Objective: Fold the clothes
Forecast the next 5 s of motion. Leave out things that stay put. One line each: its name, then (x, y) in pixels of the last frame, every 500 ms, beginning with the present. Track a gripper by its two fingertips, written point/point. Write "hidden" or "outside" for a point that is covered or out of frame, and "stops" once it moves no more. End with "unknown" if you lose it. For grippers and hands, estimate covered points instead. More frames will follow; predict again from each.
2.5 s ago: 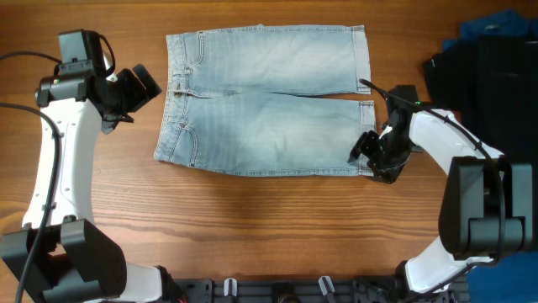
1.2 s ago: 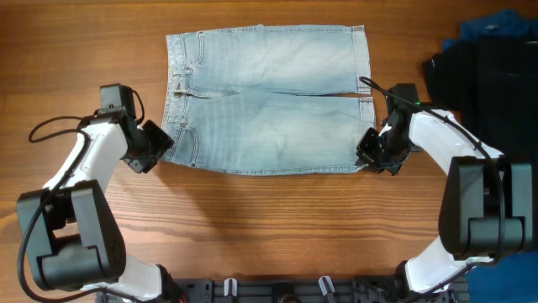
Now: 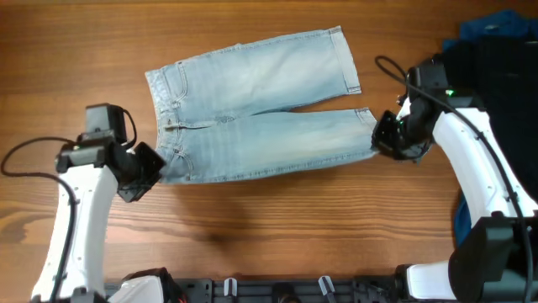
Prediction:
light blue denim shorts: (255, 114) (251, 92) (249, 88) (246, 86) stops
robot's left gripper: (158, 178)/(158, 178) (141, 112)/(141, 112) (142, 83)/(142, 83) (113, 63)/(139, 41) (153, 82)/(155, 81) (150, 66)/(152, 64) (151, 89)/(151, 88) (133, 115)/(148, 104) (132, 120)/(152, 102) (144, 115)/(157, 103) (150, 93)/(151, 92)
robot's right gripper: (375, 148)/(378, 150) (376, 68)/(378, 69) (352, 57)/(355, 58) (329, 23)/(353, 28) (336, 82)/(336, 82) (337, 112)/(338, 112) (326, 47)/(332, 46) (321, 60)/(333, 60) (352, 73)/(368, 72) (340, 89)/(355, 86) (317, 120)/(330, 118)

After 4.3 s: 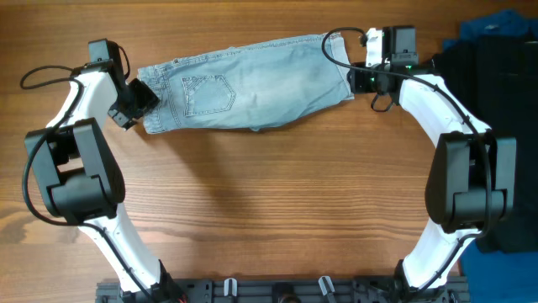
light blue denim shorts: (246, 86) (246, 84) (247, 82) (248, 82) (248, 82) (266, 87) (277, 90) (277, 90) (277, 90) (290, 86) (285, 83)
robot's left gripper: (137, 121)/(155, 105) (155, 100)/(155, 100) (116, 76)/(144, 60) (127, 69)/(162, 52) (146, 63)/(157, 58) (213, 58)/(214, 58) (251, 70)/(253, 69) (248, 69)/(251, 69) (249, 65)/(250, 65) (246, 64)/(246, 64) (257, 58)/(257, 58)
robot's right gripper: (348, 76)/(364, 75) (334, 108)/(348, 106) (334, 97)/(357, 104) (344, 86)/(362, 97) (328, 93)/(328, 94) (357, 98)/(358, 99) (373, 101)/(399, 113) (368, 85)/(386, 94) (358, 93)/(358, 94) (365, 66)/(366, 66) (354, 55)/(354, 55)

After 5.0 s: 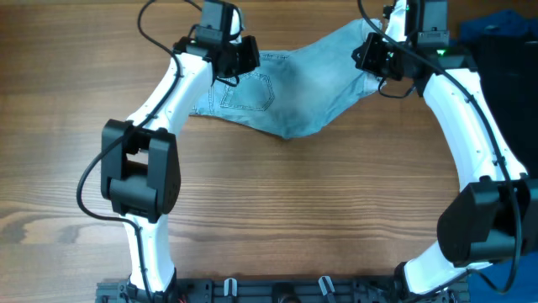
light blue denim shorts: (285, 83) (283, 77) (280, 75) (274, 77) (259, 78) (248, 78) (243, 78) (239, 80) stops
robot's left gripper: (257, 58)/(257, 58) (278, 80)/(278, 80) (295, 91)/(295, 91) (233, 58)/(233, 58) (184, 61)/(184, 61) (157, 74)/(157, 74) (156, 76)/(156, 76) (153, 73)/(153, 73) (220, 58)/(220, 58) (220, 89)/(220, 89) (221, 77)/(221, 77)
robot's right gripper: (354, 55)/(354, 55) (354, 30)/(355, 30) (343, 33)/(343, 33) (332, 35)/(333, 35) (282, 39)/(283, 39) (232, 52)/(233, 52) (214, 58)/(214, 58) (197, 59)/(223, 60) (283, 57)/(304, 62) (265, 99)/(265, 99) (267, 121)/(267, 121)

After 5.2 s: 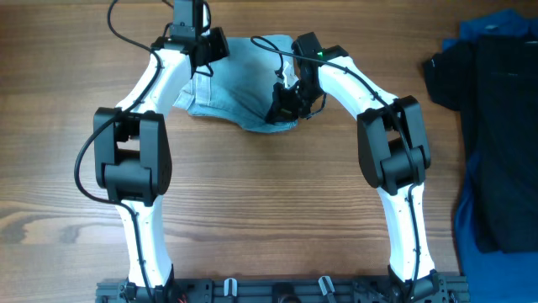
light blue denim shorts: (240, 82) (240, 82) (240, 82) (240, 82) (240, 82) (240, 82) (240, 82) (240, 83) (240, 83) (221, 74) (160, 34)
robot's left gripper: (220, 45)/(220, 45) (218, 47)/(218, 47) (195, 56)/(195, 56) (182, 26)/(182, 26) (215, 94)/(215, 94) (200, 66)/(200, 66) (209, 86)/(209, 86) (162, 70)/(198, 57) (189, 90)/(209, 85) (180, 77)/(181, 77) outside
robot's right gripper: (267, 121)/(267, 121) (267, 121)/(267, 121) (267, 121)/(267, 121) (275, 75)/(282, 76) (276, 60)/(293, 62) (292, 66)/(294, 66) (280, 120)/(281, 120) (344, 93)/(360, 102) (363, 94)/(387, 109) (367, 73)/(396, 86) (369, 67)/(397, 80)

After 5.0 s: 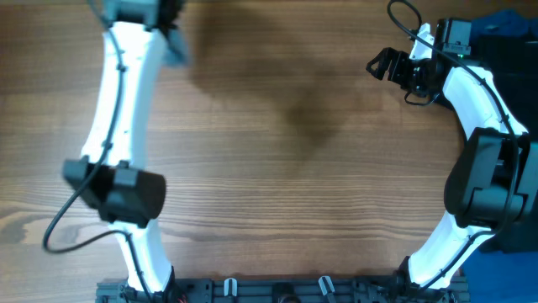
light blue denim shorts: (160, 34) (298, 45) (97, 46) (164, 53) (231, 60) (271, 64) (271, 64) (271, 64) (288, 95) (282, 87) (292, 110)
robot's left gripper: outside (283, 19)/(284, 19) (75, 12)/(77, 12) (217, 10)/(236, 18) outside/(316, 6) (138, 21)/(162, 17) (132, 40)/(161, 33) (132, 40)/(161, 33) (132, 40)/(159, 32) (144, 61)/(162, 53) (147, 70)/(164, 62)
robot's right gripper: (369, 67)/(397, 80) (369, 67)/(397, 80) (369, 67)/(397, 80) (369, 67)/(397, 80) (369, 67)/(397, 80) (339, 44)/(363, 57) (289, 56)/(308, 69) (287, 66)/(288, 66) (308, 106)/(309, 106) (289, 61)/(289, 62) (309, 116)/(313, 118)

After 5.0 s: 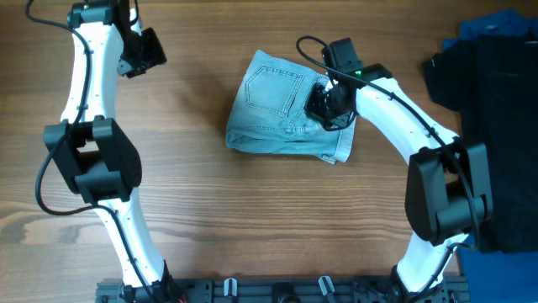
light blue denim shorts: (292, 110) (292, 110) (292, 101) (287, 101) (279, 108) (265, 114) (241, 117) (227, 117) (235, 114) (235, 114) (240, 112)
robot's left gripper: (147, 70)/(164, 62) (238, 112)/(238, 112) (252, 144)/(252, 144) (210, 48)/(210, 48) (203, 110)/(203, 110) (222, 107)/(222, 107) (166, 58)/(173, 55) (166, 132)/(186, 122) (181, 132)/(199, 123) (187, 129)/(207, 120) (204, 127)/(211, 124)
robot's right gripper: (309, 116)/(313, 118) (370, 80)/(409, 95) (326, 68)/(326, 68) (308, 119)/(308, 119) (301, 71)/(302, 70) (320, 111)/(320, 111) (270, 130)/(270, 130) (277, 90)/(290, 88) (276, 85)/(290, 83) (273, 81)/(290, 77) (274, 80)/(289, 77)

